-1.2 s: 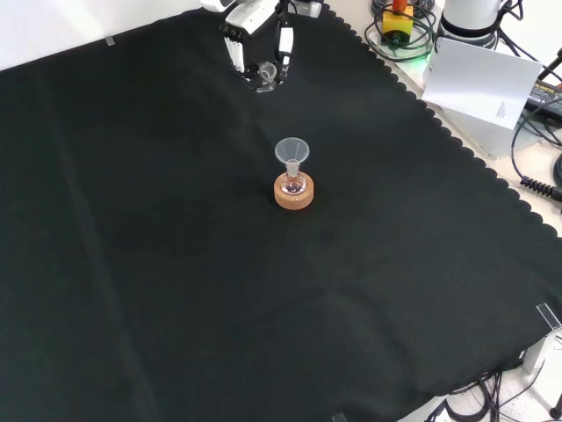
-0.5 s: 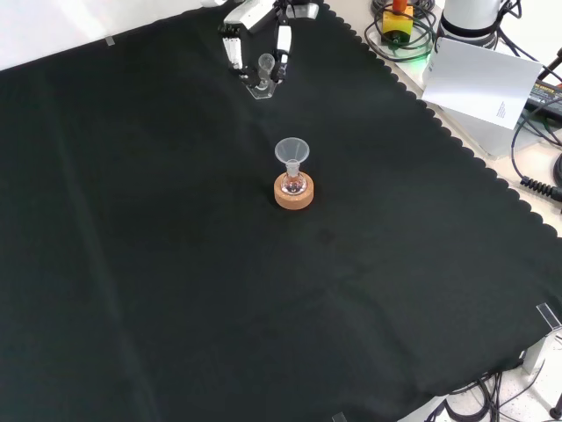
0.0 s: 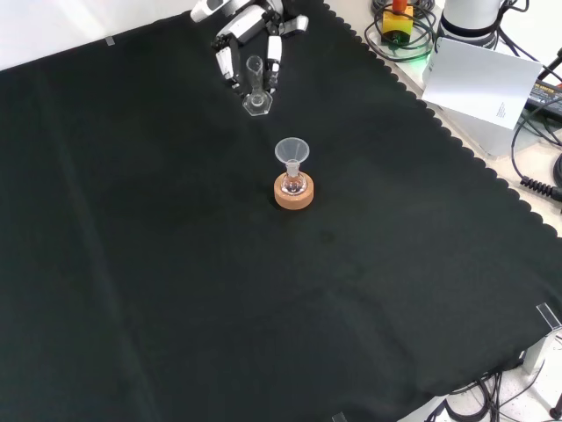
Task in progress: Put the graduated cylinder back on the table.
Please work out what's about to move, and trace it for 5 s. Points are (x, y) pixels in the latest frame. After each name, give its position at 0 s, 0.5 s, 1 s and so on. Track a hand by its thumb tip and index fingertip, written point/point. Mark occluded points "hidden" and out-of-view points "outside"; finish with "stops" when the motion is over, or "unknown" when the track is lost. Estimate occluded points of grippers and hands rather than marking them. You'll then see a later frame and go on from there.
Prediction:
clear graduated cylinder: (256, 87) (242, 102) (234, 117) (231, 125) (230, 131) (230, 134) (231, 133) (231, 128) stops
white five-fingered robot hand: (269, 92)/(244, 94) (255, 106)/(231, 110) (248, 120)/(224, 124) (245, 128)/(222, 132) (244, 135)/(220, 140) (244, 138)/(221, 143) (246, 138)/(222, 143) (246, 135)/(222, 139) (244, 131)/(218, 137) (242, 126)/(209, 132) (240, 120)/(200, 127)

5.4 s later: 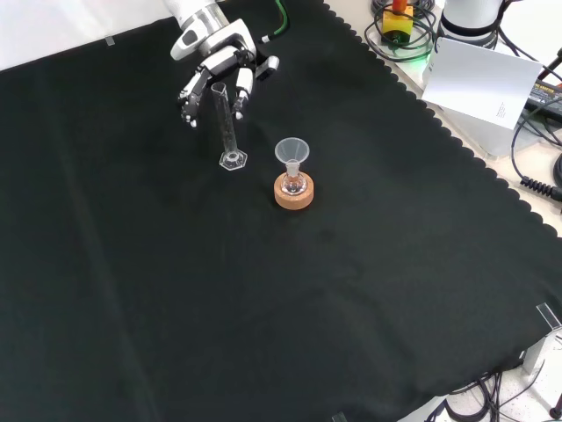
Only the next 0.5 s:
white five-fingered robot hand: (238, 116)/(192, 123) (239, 98)/(181, 99)

